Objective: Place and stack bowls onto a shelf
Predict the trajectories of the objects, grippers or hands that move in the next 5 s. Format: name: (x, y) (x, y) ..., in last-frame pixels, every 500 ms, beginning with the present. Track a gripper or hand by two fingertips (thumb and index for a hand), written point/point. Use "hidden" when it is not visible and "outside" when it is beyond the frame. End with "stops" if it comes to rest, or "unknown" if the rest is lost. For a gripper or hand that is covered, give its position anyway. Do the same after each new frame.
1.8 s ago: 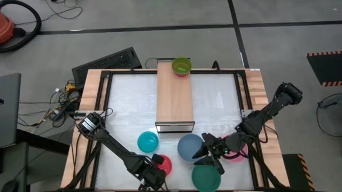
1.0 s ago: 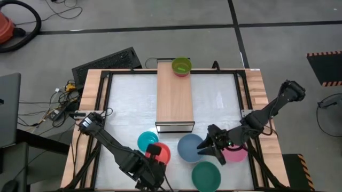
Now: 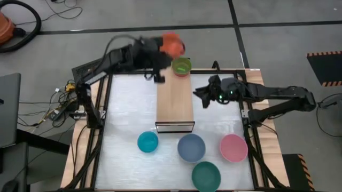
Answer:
red translucent bowl: (173, 45) (181, 48) (181, 55) (179, 59) (177, 62) (177, 66) (177, 67) (176, 67) (176, 67) (176, 67) (179, 66)
human hand: outside (169, 185)/(162, 188) (167, 184)/(160, 188) (165, 185)/(158, 188) (164, 188)/(156, 190) (162, 188)/(153, 191) (161, 187)/(151, 191) outside outside outside outside
robot's left gripper: (173, 59)/(173, 59) (182, 58)/(182, 58) (182, 67)/(182, 67) (178, 67)/(178, 67) (176, 70)/(176, 70) (176, 73)/(175, 75) (173, 63)/(172, 69) (157, 55)/(157, 56) (162, 66)/(162, 66) (166, 71)/(166, 71) (170, 67)/(170, 67)
robot's right gripper: (193, 91)/(196, 89) (197, 79)/(200, 77) (198, 82)/(201, 80) (199, 80)/(202, 78) (200, 78)/(203, 77) (200, 79)/(203, 77) (200, 79)/(203, 77) (200, 79)/(203, 77) (200, 78)/(203, 77) (201, 76)/(205, 74) (202, 75)/(205, 74)

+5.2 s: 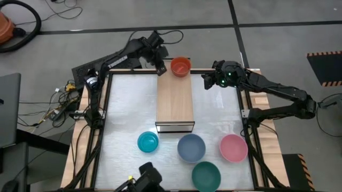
turquoise translucent bowl: (148, 142) (148, 142) (148, 142) (148, 142) (148, 142) (144, 143) (140, 145) (140, 137) (147, 102) (157, 67) (168, 53)
robot's left gripper: (165, 66)/(165, 67) (151, 86)/(151, 86) (145, 115)/(146, 119) (140, 127)/(143, 133) (140, 131)/(144, 137) (143, 135)/(145, 139) (138, 139)/(138, 139) (134, 137)/(134, 137) (142, 104)/(142, 104) (149, 62)/(149, 62) (162, 55)/(162, 55)

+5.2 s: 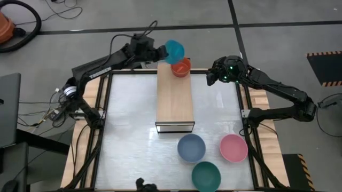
turquoise translucent bowl: (173, 52) (178, 53) (180, 59) (180, 62) (181, 62) stops
robot's left gripper: (168, 54)/(168, 54) (172, 52)/(172, 52) (174, 59)/(174, 59) (173, 59)/(173, 59) (173, 58)/(174, 58) (174, 55)/(178, 56) (177, 49)/(179, 51) (162, 53)/(163, 56) (154, 67)/(154, 71) (152, 76)/(152, 80) (153, 95)/(152, 100)
robot's right gripper: (205, 72)/(208, 70) (205, 72)/(208, 70) (205, 72)/(208, 70) (205, 72)/(208, 70) (205, 73)/(209, 71) (205, 73)/(208, 71) (210, 89)/(214, 87) (213, 106)/(217, 104) (203, 129)/(207, 126) (202, 137)/(205, 133) (202, 140)/(205, 136)

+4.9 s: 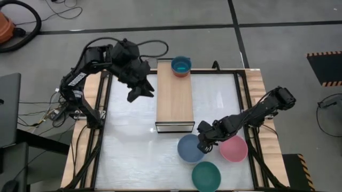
slate blue bowl: (191, 148) (191, 148) (191, 148) (191, 148) (193, 147) (195, 147) (197, 147) (197, 140) (196, 127) (189, 115) (185, 111)
robot's left gripper: (154, 92)/(153, 96) (148, 99)/(147, 104) (145, 100)/(144, 106) (144, 100)/(144, 106) (144, 99)/(143, 105) (144, 99)/(144, 105) (144, 96)/(144, 102) (145, 97)/(144, 103) (155, 97)/(152, 105) (170, 101)/(162, 109) (177, 106)/(168, 112)
robot's right gripper: (202, 141)/(205, 137) (195, 136)/(198, 132) (193, 136)/(195, 132) (194, 137)/(197, 130) (195, 137)/(197, 132) (198, 137)/(198, 137) (202, 133)/(202, 133) (203, 133)/(203, 133) (198, 112)/(198, 112) (192, 102)/(192, 102) (187, 97)/(187, 97)

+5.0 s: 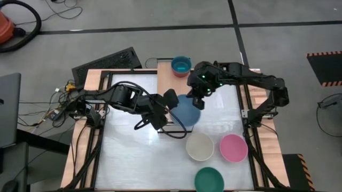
slate blue bowl: (185, 111) (186, 116) (186, 117) (186, 118) (187, 116) (185, 110) (181, 104) (178, 88) (175, 87) (171, 97) (169, 101)
robot's left gripper: (177, 106)/(168, 112) (174, 115)/(165, 120) (175, 119)/(165, 123) (172, 118)/(169, 119) (173, 118)/(173, 118) (173, 115)/(173, 115) (169, 115)/(169, 115) (167, 100)/(167, 100) (155, 101)/(155, 101) (157, 103)/(157, 103) (158, 106)/(158, 106)
robot's right gripper: (187, 97)/(187, 97) (187, 102)/(187, 102) (187, 103)/(187, 103) (186, 104)/(186, 104) (186, 105)/(186, 103) (184, 104)/(184, 95) (185, 95)/(184, 84) (199, 87)/(200, 75) (205, 88)/(207, 77) stops

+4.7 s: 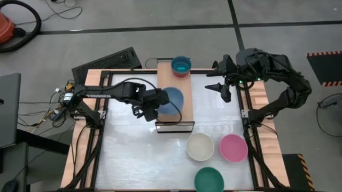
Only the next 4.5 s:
cream white bowl: (200, 147) (200, 147) (200, 147) (200, 147) (200, 147) (200, 147) (201, 147) (201, 146) (203, 147) (210, 141)
robot's left gripper: (158, 106)/(158, 106) (158, 107)/(158, 107) (159, 104)/(159, 104) (161, 103)/(159, 104) (165, 96)/(160, 100) (151, 85)/(148, 93) (143, 82)/(141, 91) (140, 86)/(139, 95) stops
robot's right gripper: (205, 87)/(207, 76) (205, 87)/(207, 76) (205, 87)/(207, 76) (205, 87)/(207, 76) (211, 89)/(214, 79) (209, 115)/(215, 108) (206, 133)/(211, 127) (206, 137)/(212, 131) (208, 138)/(209, 137) (214, 132)/(214, 132)

